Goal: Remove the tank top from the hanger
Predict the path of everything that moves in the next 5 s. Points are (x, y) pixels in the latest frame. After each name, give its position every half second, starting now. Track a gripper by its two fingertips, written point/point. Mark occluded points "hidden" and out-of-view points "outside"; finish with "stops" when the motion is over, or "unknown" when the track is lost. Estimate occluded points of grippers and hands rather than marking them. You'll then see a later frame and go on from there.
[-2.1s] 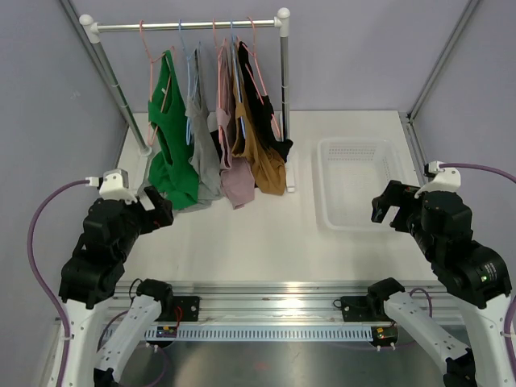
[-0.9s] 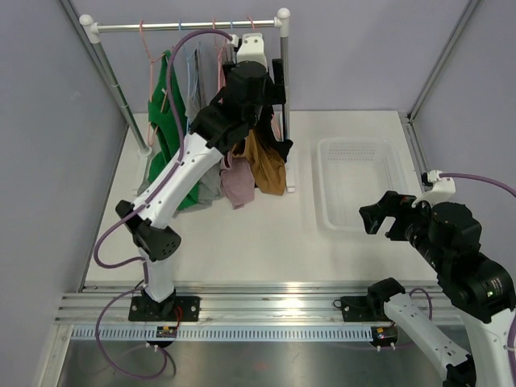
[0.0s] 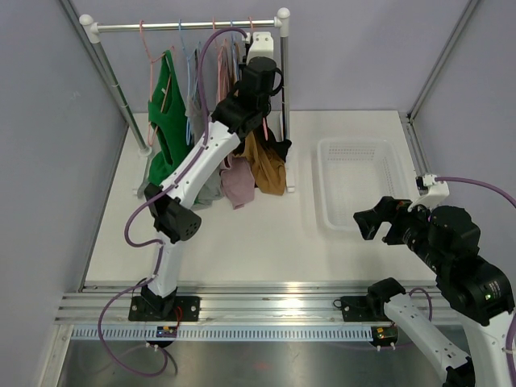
black tank top: (260, 114) (260, 114) (260, 108) (259, 147) (245, 198) (254, 231) (254, 231) (254, 229) (254, 224) (258, 226) (270, 234)
pink wire hanger: (257, 81) (258, 79) (254, 75) (250, 119) (227, 176) (239, 212) (236, 217) (232, 219) (230, 223) (256, 152) (235, 109)
brown tank top: (256, 145) (256, 145) (251, 145) (249, 139) (237, 138) (239, 145) (239, 145) (239, 145) (239, 145) (241, 150) (241, 153)
blue wire hanger: (236, 81) (236, 81) (235, 81) (232, 81) (227, 82) stops
mauve tank top: (233, 145) (233, 145) (233, 145) (224, 149) (214, 141) stops
robot's left gripper: (252, 76)/(258, 76) (259, 76)/(259, 76) (251, 67)/(251, 67) (247, 113)/(247, 113) (210, 180)/(210, 180) (232, 219)/(232, 219) (228, 217)/(228, 217) (224, 219)/(224, 219) (221, 228)/(221, 228) (242, 172)/(242, 172) (233, 123)/(233, 123)
robot's right gripper: (356, 213)/(386, 213) (356, 212)/(386, 212) (361, 210)/(391, 209) (363, 198)/(395, 197) (326, 192)/(345, 178) (294, 183)/(310, 176) (267, 194)/(278, 188) (283, 180)/(283, 180) (302, 174)/(303, 174) (294, 213)/(294, 213) (307, 224)/(307, 224)

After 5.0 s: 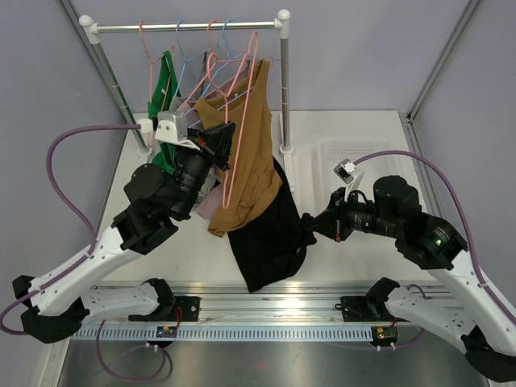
black tank top: (270, 234) (272, 238) (272, 238) (272, 238) (272, 238) (272, 238) (272, 236) (278, 226) (315, 178) (349, 156) (363, 175)
pink wire hanger: (235, 109) (238, 128) (244, 102) (250, 76) (249, 80) (245, 81) stops
brown tank top: (241, 153) (242, 154) (242, 155) (243, 156) (245, 156) (241, 154) (241, 152) (242, 151) (251, 149) stops
mauve tank top: (212, 141) (212, 141) (213, 142) (214, 143) (215, 143) (212, 141) (212, 141) (214, 142) (223, 148) stops
robot's left gripper: (233, 123)/(233, 123) (229, 141)/(229, 141) (254, 97)/(254, 97) (252, 72)/(252, 72) (247, 79)/(249, 79) (220, 76)/(251, 73) (165, 139)/(198, 138) (136, 198)/(170, 194) (117, 200)/(150, 189) (113, 201)/(145, 188) (119, 199)/(151, 187)
robot's right gripper: (307, 224)/(307, 224) (275, 248)/(301, 240) (295, 237)/(322, 232) (302, 239)/(328, 234) (299, 241)/(324, 235) (280, 244)/(306, 235) (267, 245)/(287, 237) (289, 222)/(289, 222) (320, 137)/(320, 137) (384, 109)/(384, 109) (369, 149)/(369, 149)

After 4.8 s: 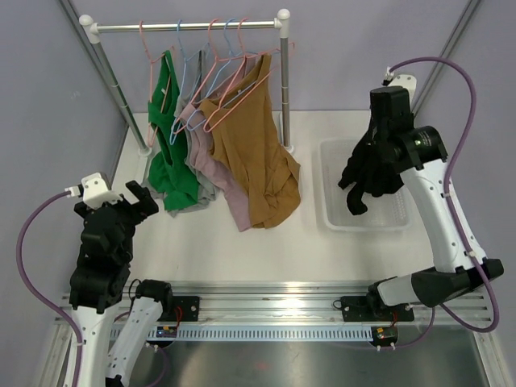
black tank top: (371, 168) (355, 183) stops
brown tank top: (253, 148) (253, 148) (253, 148) (253, 148) (253, 148) (253, 148) (253, 148) (253, 148) (258, 148) (254, 137) (223, 153)
blue wire hanger: (228, 81) (228, 81) (228, 81) (228, 81) (228, 81) (228, 81) (228, 81) (228, 81) (232, 79) (224, 72) (185, 101)
robot's left gripper: (114, 201)/(146, 188) (133, 185)/(165, 177) (166, 122)/(200, 125) (204, 85)/(225, 89) (214, 84)/(229, 88) (210, 82)/(226, 86) (208, 80)/(224, 84) (215, 85)/(218, 86) (224, 85)/(224, 85) (217, 72)/(217, 72) (186, 103)/(186, 103)
robot's right gripper: (382, 132)/(382, 132) (348, 158)/(368, 162) (345, 156)/(374, 164) (331, 188)/(353, 189) (333, 199)/(354, 197) (332, 200)/(351, 198) (331, 199)/(350, 198) (332, 200)/(351, 198) (332, 201)/(350, 198) (333, 202)/(352, 198) (334, 194)/(355, 189)

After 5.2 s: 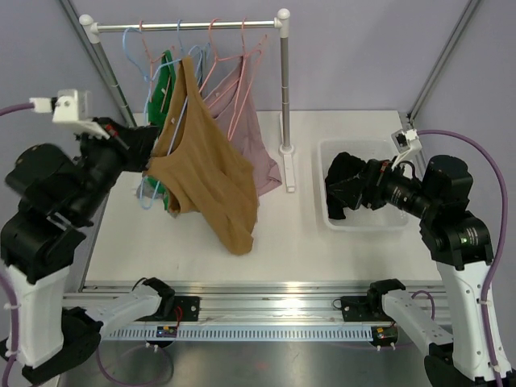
brown tank top: (206, 163) (207, 216) (218, 231) (218, 230) (218, 229) (224, 223) (239, 215) (258, 225) (273, 262) (279, 270) (279, 270)
blue wire hanger: (164, 117) (191, 193) (213, 218) (214, 218) (214, 218) (216, 219) (212, 168) (208, 102) (211, 104) (205, 136) (219, 117)
robot's left gripper: (158, 126)/(158, 126) (189, 215)/(189, 215) (212, 228)/(212, 228) (212, 226)/(212, 226) (212, 226)/(212, 226) (210, 232)/(210, 232) (202, 221)/(202, 221) (204, 141)/(204, 141) (209, 133)/(209, 133) (206, 153)/(206, 153) (217, 119)/(217, 119)
robot's right gripper: (330, 186)/(351, 182) (293, 183)/(306, 176) (254, 196)/(270, 191) (251, 191)/(267, 186) (249, 185)/(256, 183) (283, 168)/(283, 168) (299, 158)/(299, 158) (308, 164)/(308, 164) (306, 204)/(306, 204) (276, 251)/(301, 241) (279, 240)/(304, 231)

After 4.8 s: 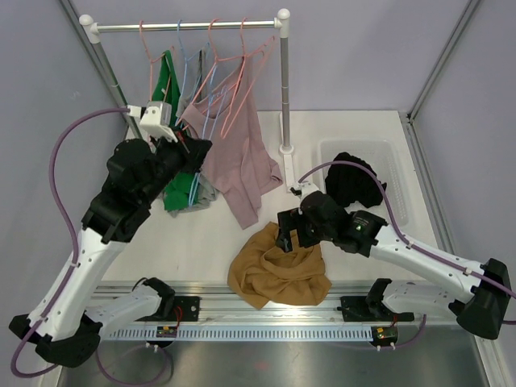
brown tank top: (279, 270) (279, 270) (279, 270) (279, 270) (279, 270) (274, 271) (277, 256) (335, 155) (352, 189) stops
blue wire hanger: (206, 133) (233, 99) (234, 79) (242, 77) (249, 77) (246, 77) stops
robot's left gripper: (209, 141)/(209, 141) (234, 104)/(234, 104) (231, 86)/(231, 86) (245, 83)/(245, 83) (224, 95)/(247, 89) (165, 136)/(193, 138) (132, 201)/(164, 199) (129, 209)/(160, 204) (124, 210)/(155, 202) (120, 202)/(153, 195) (137, 141)/(173, 140)
robot's right gripper: (278, 242)/(303, 234) (279, 240)/(304, 231) (279, 240)/(304, 232) (278, 240)/(303, 231) (275, 249)/(299, 238) (264, 265)/(280, 254) (281, 232)/(281, 232) (355, 136)/(355, 136) (351, 188)/(352, 188) (349, 179)/(369, 184) (349, 158)/(377, 167)

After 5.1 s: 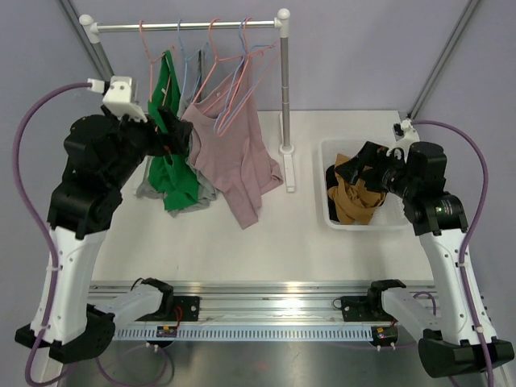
pink wire hanger: (248, 80) (248, 80) (249, 80) (250, 80) (250, 80) (250, 81) (248, 80) (250, 81) (253, 81) (250, 81) (259, 81)
blue wire hanger: (244, 77) (244, 77) (245, 77) (246, 77) (246, 77) (246, 78) (244, 78) (246, 78) (250, 79) (247, 79) (256, 79)
mauve tank top: (234, 148) (234, 148) (234, 148) (236, 149) (239, 150) (231, 144) (211, 180) (208, 240) (220, 251) (222, 249) (224, 247)
pink wire hanger: (214, 82) (214, 82) (214, 82) (217, 84) (223, 84) (203, 73) (192, 123) (191, 206) (211, 232) (212, 227) (215, 227)
robot's left gripper: (156, 120)/(191, 123) (191, 64)/(221, 71) (199, 73)/(219, 79) (213, 87)/(214, 87) (222, 86)/(222, 86) (200, 69)/(200, 69) (179, 124)/(179, 124) (193, 216)/(193, 217) (216, 232)/(216, 232) (216, 227)/(216, 227) (214, 232)/(214, 232)
robot's right gripper: (337, 168)/(360, 174) (330, 186)/(348, 188) (329, 190)/(345, 191) (328, 190)/(344, 191) (328, 190)/(344, 191) (330, 189)/(346, 189) (325, 190)/(341, 188) (278, 202)/(294, 196) (253, 205)/(268, 200) (255, 201)/(258, 200) (290, 186)/(290, 186)

